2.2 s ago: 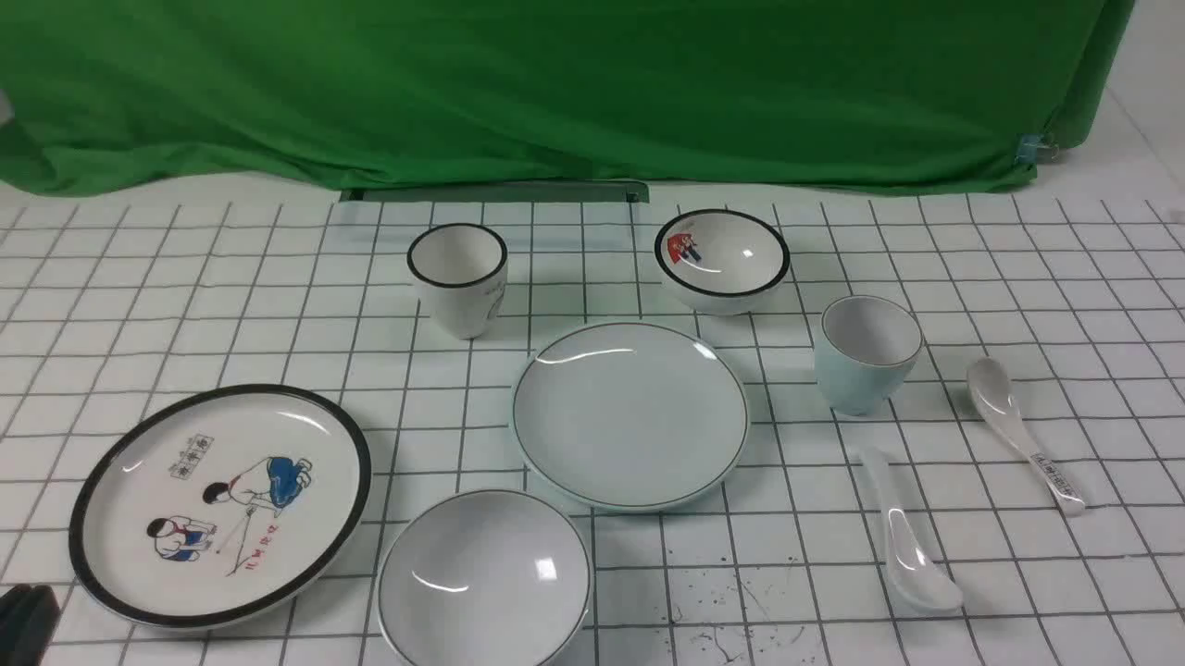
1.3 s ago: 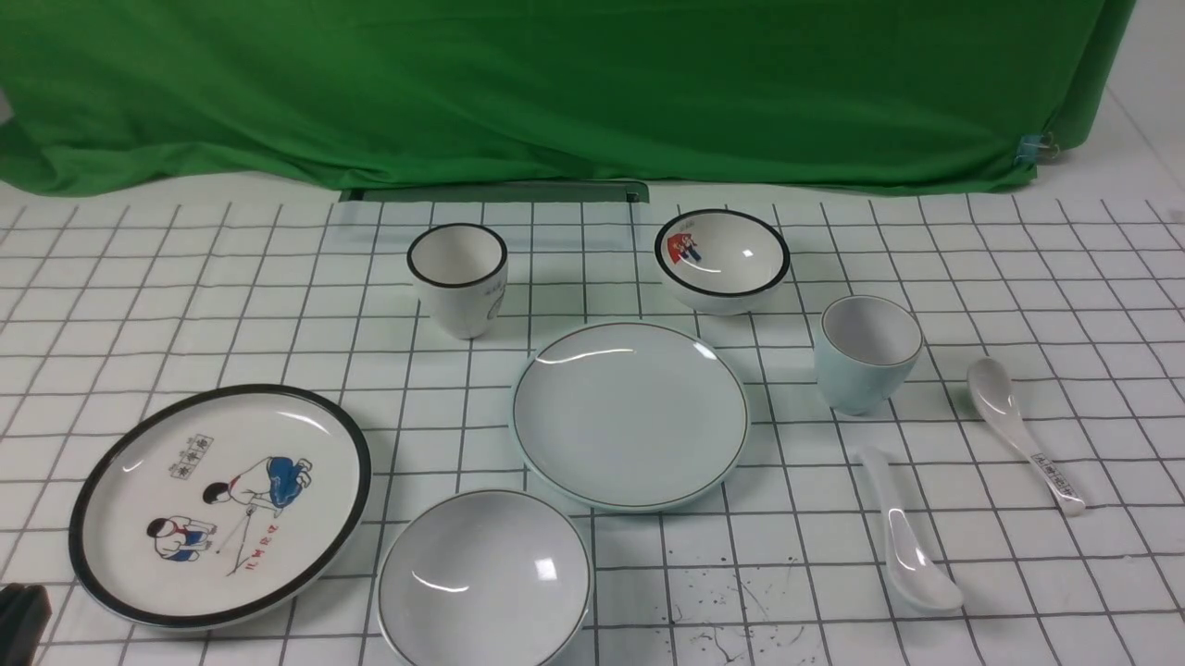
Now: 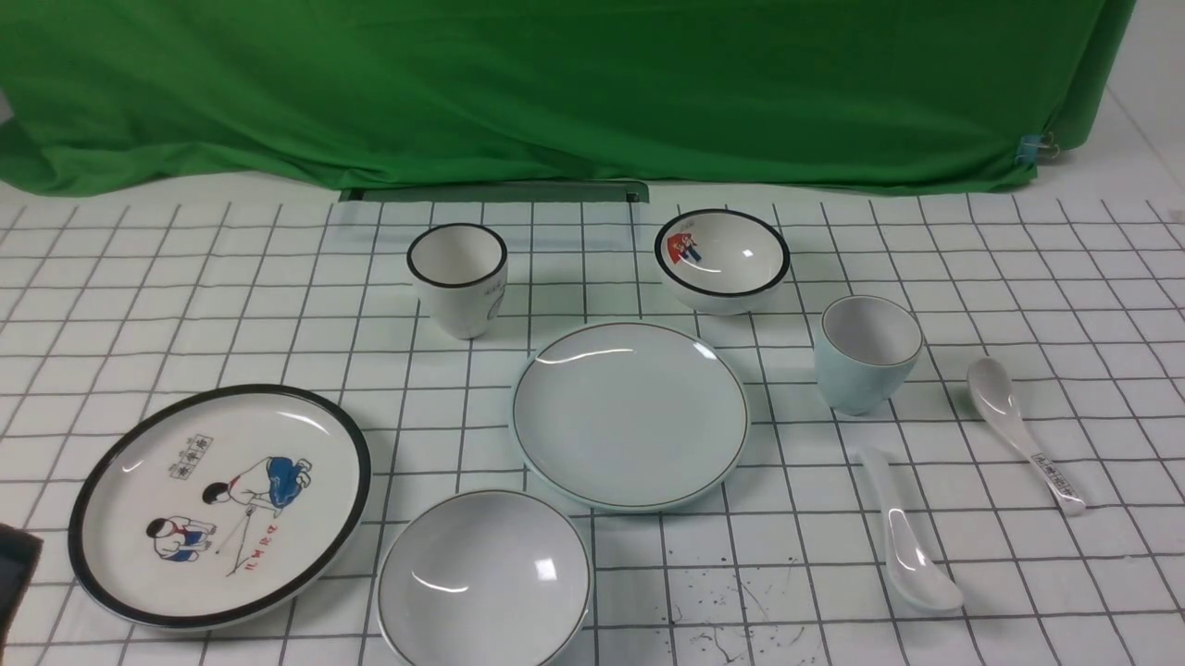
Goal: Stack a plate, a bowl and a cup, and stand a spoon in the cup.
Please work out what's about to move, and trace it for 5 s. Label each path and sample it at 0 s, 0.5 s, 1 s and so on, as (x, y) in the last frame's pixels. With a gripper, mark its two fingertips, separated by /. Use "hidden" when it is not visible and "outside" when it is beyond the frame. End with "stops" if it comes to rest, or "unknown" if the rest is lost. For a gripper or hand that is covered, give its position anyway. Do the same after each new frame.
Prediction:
pale blue bowl: (483, 583) (483, 583) (483, 583) (483, 583) (483, 583) (521, 505) (604, 420) (630, 402) stops
robot's left gripper: (16, 545)/(16, 544) outside outside (304, 521)/(351, 547) (382, 532)/(458, 560) (431, 510)/(434, 511) (554, 343)/(557, 344) (572, 351)/(576, 353) (520, 275)/(569, 297) (377, 141)/(387, 146) (319, 401)/(319, 401)
robot's right gripper: outside outside outside (1044, 540)/(1046, 538) (1018, 500)/(1021, 498) (1009, 480)/(1012, 478) (1012, 475)/(1014, 472) (1019, 444)/(1022, 441) (1008, 336)/(1023, 324) (896, 288)/(957, 259) (872, 333)/(887, 326)

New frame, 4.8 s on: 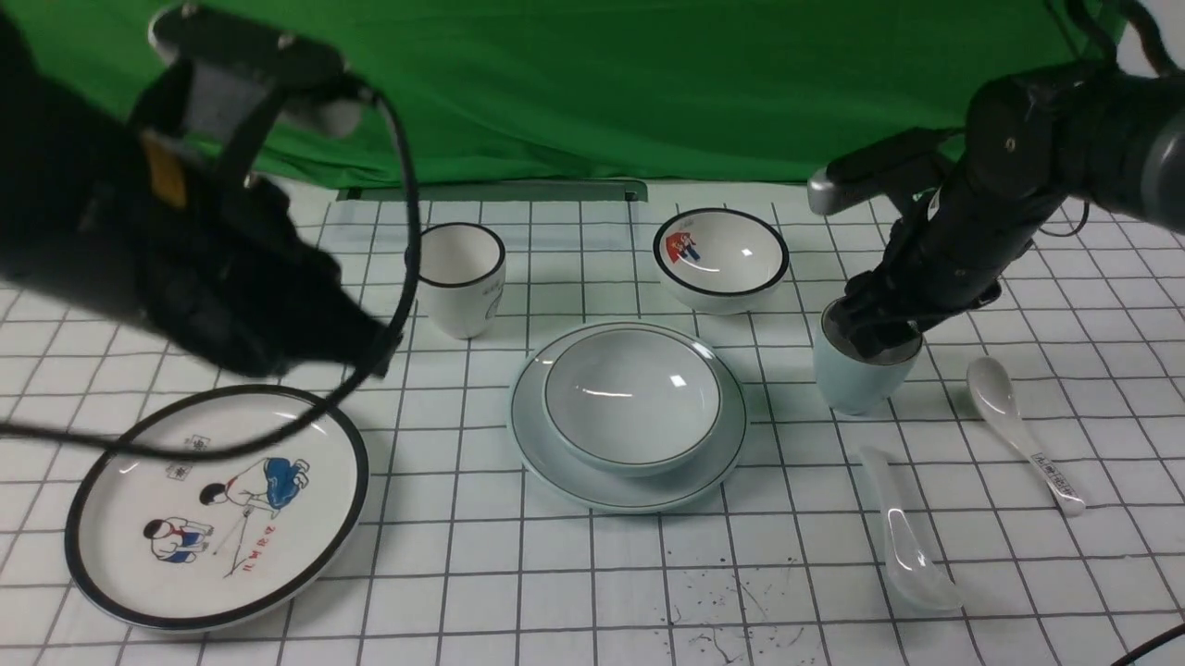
pale blue cup: (866, 353) (859, 298) (704, 352) (633, 385) stops
plain pale ceramic spoon: (907, 535) (907, 535) (907, 535) (907, 535) (907, 535) (907, 535) (918, 535) (881, 270) (652, 235) (615, 300) (615, 311)
robot's left gripper: (338, 327)/(338, 327) (332, 379)/(332, 379) (345, 345)/(345, 345) (344, 341)/(345, 341) (342, 336)/(343, 337) (347, 324)/(347, 324) (347, 323)/(347, 324) (352, 301)/(353, 301) (357, 287)/(357, 287) (355, 281)/(355, 281) (346, 278)/(347, 278)
robot's right gripper: (861, 346)/(912, 322) (882, 276)/(891, 271) (675, 306)/(683, 300) (655, 357)/(675, 344) (886, 302)/(952, 257) (860, 479)/(928, 452) (860, 486)/(880, 479) (823, 201)/(847, 191) (601, 171)/(624, 156) (570, 237)/(592, 224) (562, 255)/(605, 229)

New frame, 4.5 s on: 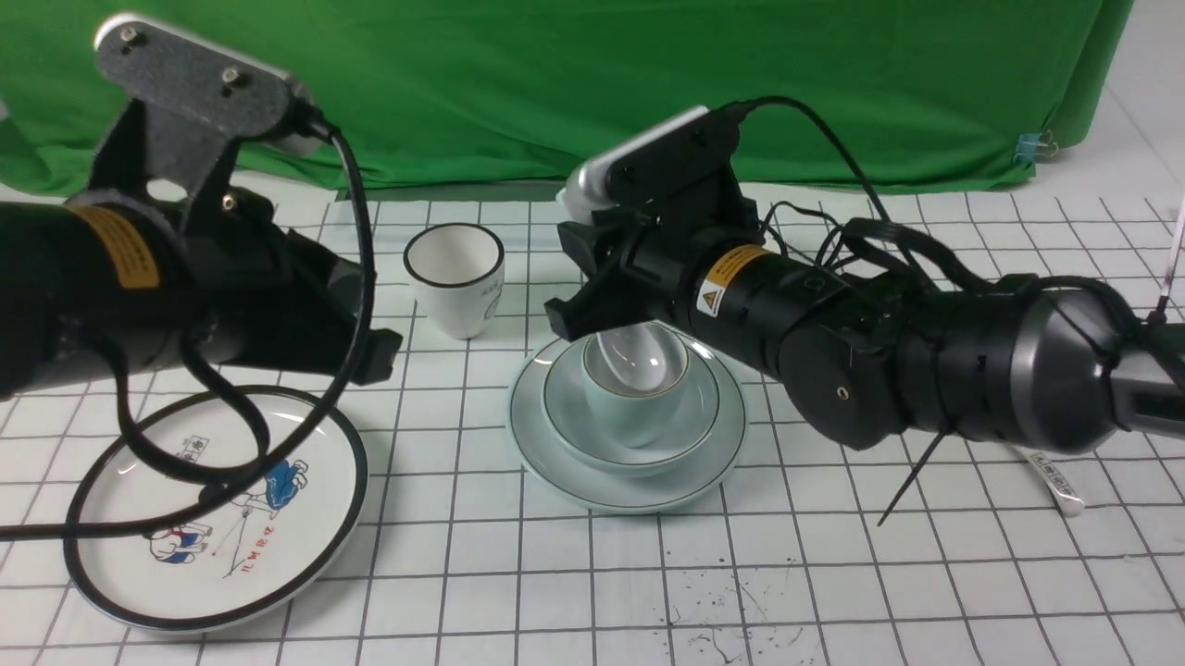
plain pale ceramic spoon: (615, 300) (615, 311) (616, 322) stops
robot's left gripper: (355, 281)/(355, 281) (346, 278)/(347, 278) (133, 432)/(133, 432) (37, 478)/(39, 478) (34, 475)/(35, 476) (33, 474)/(35, 475) (33, 474)/(35, 475) (33, 474)/(35, 475) (33, 474)/(35, 475) (21, 454)/(22, 455) outside
robot's right gripper: (570, 237)/(592, 224) (562, 255)/(605, 229) (776, 38)/(778, 37) (1152, 128)/(1155, 125) outside (1173, 376)/(1175, 375) outside outside outside stops

